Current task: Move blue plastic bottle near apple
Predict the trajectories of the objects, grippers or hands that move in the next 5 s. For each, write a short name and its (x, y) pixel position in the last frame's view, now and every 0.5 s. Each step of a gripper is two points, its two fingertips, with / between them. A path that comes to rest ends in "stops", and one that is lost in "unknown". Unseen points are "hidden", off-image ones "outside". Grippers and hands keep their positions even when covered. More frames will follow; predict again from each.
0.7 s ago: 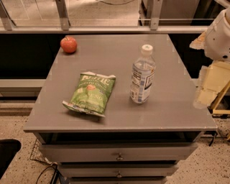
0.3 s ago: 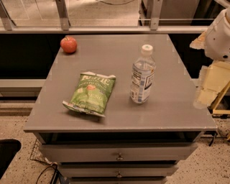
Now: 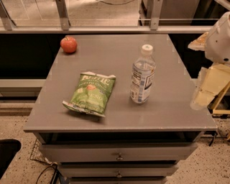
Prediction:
clear plastic water bottle with blue label: (143, 76) (143, 76) (143, 76) (143, 76) (143, 76) (143, 76) (143, 76) (142, 75) (141, 74) (141, 73) (132, 58)
robot gripper: (189, 46)/(194, 107) (183, 51)/(181, 109) (177, 56)/(170, 107) (172, 59)/(162, 105) (170, 60)/(158, 105) (163, 58)/(150, 101) (157, 55)/(141, 98) (144, 56)/(131, 86) (138, 59)/(128, 78) (136, 61)/(128, 75) (127, 47)/(119, 58)

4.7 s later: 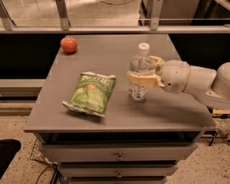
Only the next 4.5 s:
clear plastic water bottle with blue label: (140, 73) (127, 51) (115, 28) (97, 14) (70, 19) (72, 23) (74, 32) (75, 38) stops
robot gripper: (136, 61)/(128, 74) (122, 39)/(115, 50) (109, 18)/(102, 26) (91, 5)/(85, 12) (64, 10)/(57, 18) (65, 13)/(58, 22) (68, 22)/(61, 30) (69, 29)/(63, 36) stops

